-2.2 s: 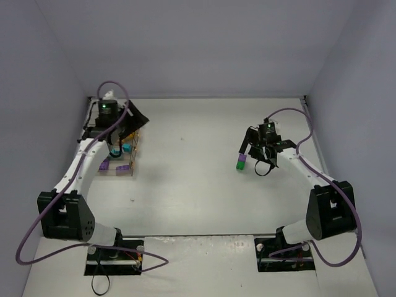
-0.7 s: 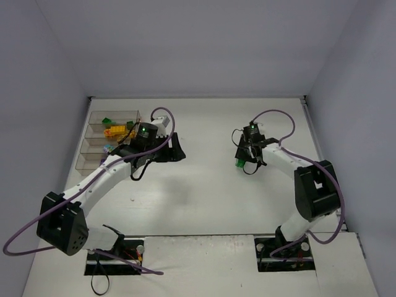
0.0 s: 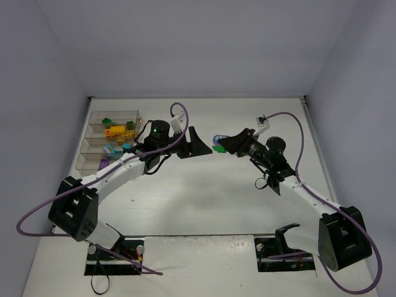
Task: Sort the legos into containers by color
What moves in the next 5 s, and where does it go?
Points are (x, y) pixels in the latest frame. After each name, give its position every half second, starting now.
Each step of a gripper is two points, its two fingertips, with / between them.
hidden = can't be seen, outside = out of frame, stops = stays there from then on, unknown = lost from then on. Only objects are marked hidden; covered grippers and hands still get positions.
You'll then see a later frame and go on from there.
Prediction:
green lego brick: (219, 148) (219, 146) (219, 144) (219, 144) (218, 143) (207, 141) (187, 138) (148, 126) (128, 124) (115, 122) (118, 121)
rounded purple lego with blue print: (221, 140) (220, 137) (220, 135) (219, 135) (218, 134) (221, 131) (226, 126) (231, 130) (232, 140) (232, 147) (230, 148)
robot's left gripper: (203, 152)/(212, 150) (215, 146)/(221, 144) (218, 144)/(221, 143) (218, 144)/(220, 143) (219, 144)/(221, 143) (220, 143)/(221, 142) (214, 153)/(215, 153) (137, 124)/(141, 122) (113, 119)/(117, 118) (114, 118)/(118, 117) (111, 118)/(120, 115)
robot's right gripper: (219, 140)/(222, 140) (216, 137)/(218, 137) (217, 135)/(218, 135) (216, 135)/(217, 135) (216, 134)/(216, 134) (215, 131)/(216, 131) (221, 120)/(222, 120) (228, 132)/(232, 132) (230, 143)/(233, 143) (229, 147)/(232, 146) (228, 149)/(231, 148)

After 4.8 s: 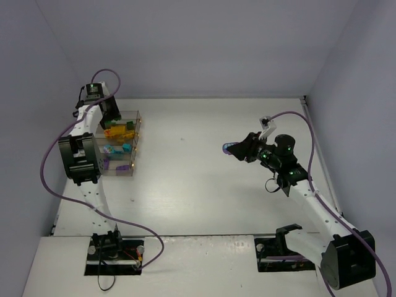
rounded purple lego with blue print: (231, 148) (228, 148) (223, 146) (219, 147) (218, 148) (215, 150) (215, 152) (205, 149) (160, 132) (105, 162) (108, 163)
robot's left gripper: (114, 118)/(119, 117) (110, 110)/(120, 107) (183, 129)/(189, 130) (202, 143)/(204, 146) (210, 150)/(212, 155) (213, 154)/(214, 157) (212, 157)/(212, 159) (212, 157)/(212, 159) (156, 135)/(160, 135) (110, 157)/(114, 153) (109, 167)/(113, 162)
robot's right gripper: (228, 148)/(232, 147) (226, 149)/(229, 148) (221, 146)/(223, 145) (217, 149)/(218, 147) (214, 151)/(215, 149) (210, 154)/(211, 152) (211, 157)/(214, 149) (212, 157)/(216, 149) (221, 146)/(231, 141) (222, 145)/(234, 142) (224, 149)/(236, 145)

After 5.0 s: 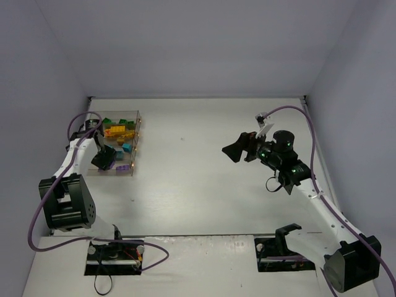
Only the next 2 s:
robot's left gripper: (110, 167)/(113, 162) (106, 165)/(114, 153) (102, 147)/(117, 140) (92, 159)/(109, 155) (85, 176)/(109, 169)
robot's right gripper: (223, 149)/(236, 145) (224, 148)/(236, 144) (237, 132)/(257, 131) (257, 132)/(282, 131) (268, 137)/(293, 138)

